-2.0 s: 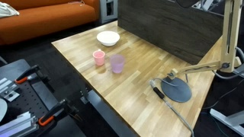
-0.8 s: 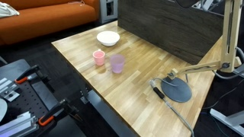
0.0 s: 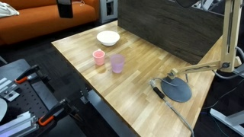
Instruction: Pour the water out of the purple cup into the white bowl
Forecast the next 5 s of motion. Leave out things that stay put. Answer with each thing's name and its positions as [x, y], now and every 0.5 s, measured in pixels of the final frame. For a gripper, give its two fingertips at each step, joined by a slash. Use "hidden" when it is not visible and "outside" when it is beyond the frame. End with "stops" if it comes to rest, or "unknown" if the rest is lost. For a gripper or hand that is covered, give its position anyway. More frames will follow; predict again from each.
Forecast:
gripper: [71, 14]/outside [66, 19]/outside [85, 27]/[91, 10] [84, 26]/[92, 10] [97, 54]/[111, 40] [101, 56]/[115, 43] [100, 55]/[114, 45] [105, 59]/[119, 51] [108, 62]/[121, 54] [109, 62]/[121, 55] [110, 65]/[121, 58]

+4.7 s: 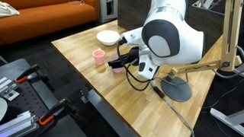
gripper: [109, 64]/[120, 57] [111, 65]/[122, 58] [111, 63]/[121, 55] [104, 58]/[114, 49] [103, 57]/[114, 47] [106, 57]/[116, 48] [109, 59]/[120, 50] [109, 59]/[120, 50] [113, 58]/[123, 50] [112, 62]/[122, 55] [114, 61]/[124, 54]

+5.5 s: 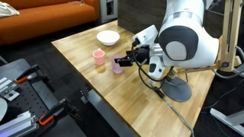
purple plastic cup: [118, 64] [117, 64] [117, 64] [117, 64] [116, 64] [116, 64] [118, 64] [120, 63] [122, 59] [123, 51] [122, 44]
wooden desk lamp: [208, 57] [208, 57] [208, 57] [208, 57] [208, 57] [208, 57] [208, 57] [208, 57] [205, 55] [199, 52] [198, 52]
gripper: [115, 61]/[125, 53] [116, 60]/[126, 51] [113, 62]/[124, 54] [111, 66]/[121, 58] [110, 66]/[120, 59] [109, 67]/[119, 60] [110, 63]/[120, 58] [112, 63]/[120, 59] [117, 61]/[125, 57] [119, 54]/[126, 49] [116, 45]/[122, 41]

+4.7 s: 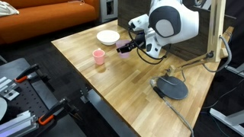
purple plastic cup: [124, 49] [122, 42] [124, 41] [121, 36] [118, 31] [117, 30] [115, 27] [115, 26] [119, 29] [120, 31] [118, 30]
gripper: [118, 51]/[124, 46] [116, 44]/[123, 40] [119, 44]/[126, 40] [117, 38]/[124, 34] [113, 32]/[119, 28] [111, 33]/[117, 28] [111, 32]/[117, 28] [109, 29]/[114, 24] [117, 34]/[120, 29] [116, 32]/[119, 28] [115, 33]/[118, 29]

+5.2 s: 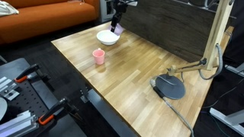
purple plastic cup: [116, 29] [115, 29] [116, 30] [118, 30] [119, 30] [120, 29] [121, 29] [121, 29] [120, 31] [116, 33] [111, 28]
gripper: [113, 31]/[115, 27] [110, 32]/[112, 28] [114, 33]/[115, 29] [115, 33]/[116, 29] [118, 32]/[118, 28] [119, 32]/[119, 28] [119, 31]/[120, 28] [120, 32]/[120, 28] [117, 33]/[118, 29] [115, 37]/[117, 33] [106, 31]/[109, 26]

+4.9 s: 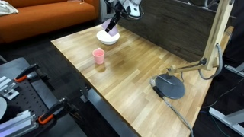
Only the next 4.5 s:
purple plastic cup: [110, 27] [113, 33] [116, 34] [120, 38] [122, 43] [122, 45] [122, 45] [122, 45] hidden hidden
gripper: [107, 32]/[110, 26] [108, 37]/[114, 31] [109, 34]/[118, 31] [113, 39]/[122, 37] [114, 44]/[123, 41] [114, 46]/[123, 43] [114, 45]/[126, 41] [114, 40]/[126, 35] [103, 47]/[117, 39] [80, 70]/[102, 56]

